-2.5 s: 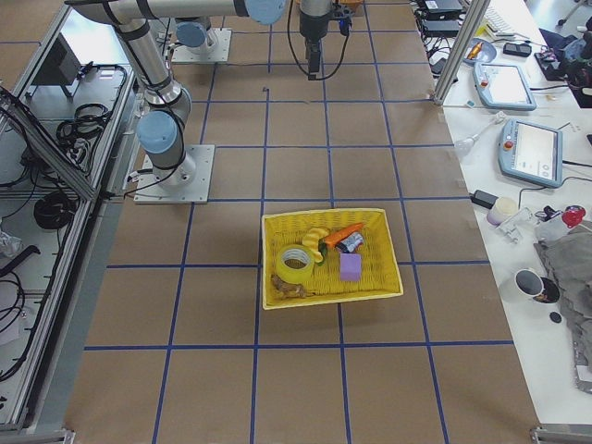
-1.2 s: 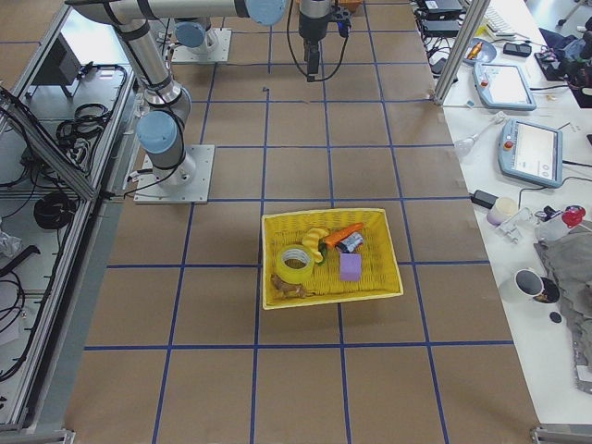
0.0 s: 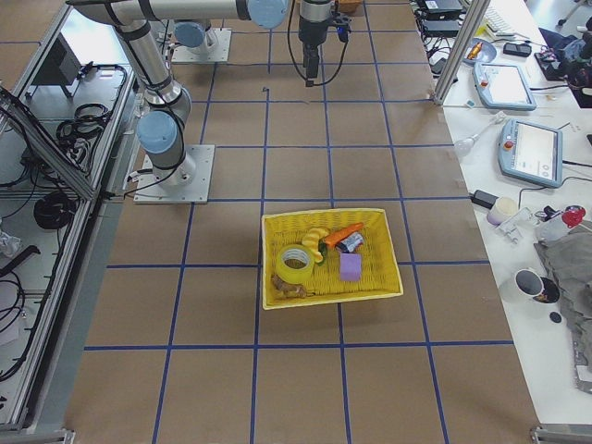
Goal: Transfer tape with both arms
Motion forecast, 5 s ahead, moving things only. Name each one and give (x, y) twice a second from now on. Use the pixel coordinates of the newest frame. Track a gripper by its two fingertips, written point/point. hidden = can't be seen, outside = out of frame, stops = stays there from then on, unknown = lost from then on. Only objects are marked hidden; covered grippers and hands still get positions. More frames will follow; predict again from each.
yellow tape roll: (294, 264) (294, 264) (294, 264) (294, 264) (294, 264) (294, 264) (294, 264) (294, 260) (295, 255) (296, 245) (302, 204)
robot's right gripper: (307, 68)/(309, 86) (307, 69)/(309, 87) (306, 69)/(309, 87) (306, 71)/(309, 89) (314, 99)/(322, 119) (319, 184)/(333, 208) (313, 251)/(326, 277) (302, 258)/(313, 283) (302, 265)/(308, 280) (301, 259)/(303, 265) (312, 214)/(315, 220)

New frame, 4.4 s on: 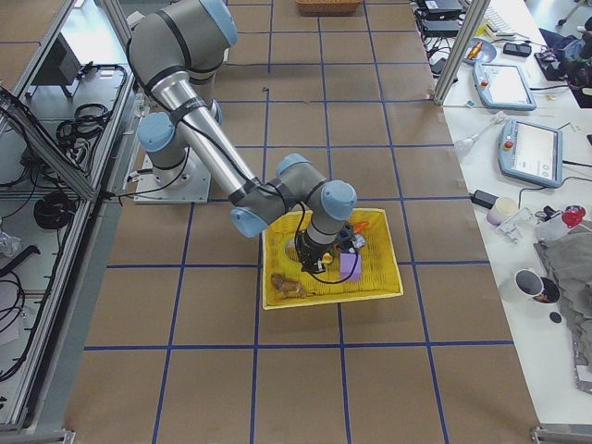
yellow tape roll: (295, 252) (299, 213) (330, 144) (340, 107) (338, 97) (332, 95) (331, 94) (331, 94) (331, 94) (331, 94) (337, 71)
robot's left gripper: outside outside outside outside outside outside outside (333, 14)/(334, 25) (338, 54)/(340, 66) (332, 77)/(334, 88) (331, 85)/(331, 89)
robot's right gripper: (302, 264)/(304, 270) (307, 226)/(310, 232) (338, 148)/(339, 153) (341, 106)/(341, 109) (334, 98)/(333, 102) (329, 93)/(327, 100) (345, 87)/(342, 105) (333, 88)/(331, 108) (320, 75)/(319, 94) (315, 66)/(315, 84) (313, 67)/(314, 85)

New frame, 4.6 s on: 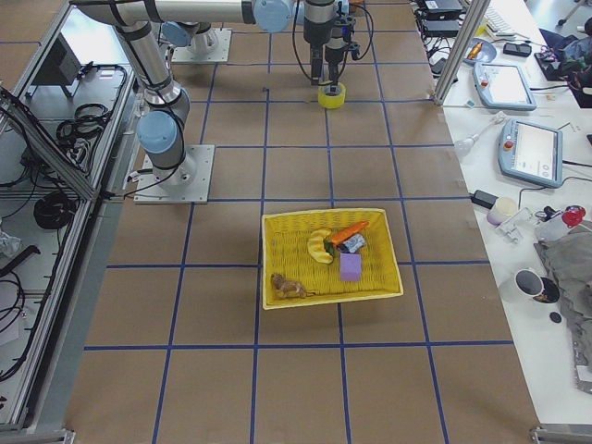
yellow tape roll: (331, 94) (338, 68) (345, 41) (351, 15) hidden hidden hidden hidden hidden hidden hidden
robot's left gripper: (331, 78)/(333, 90) (331, 86)/(331, 89) (340, 61)/(341, 63) (348, 11)/(349, 13) outside outside outside outside outside outside outside

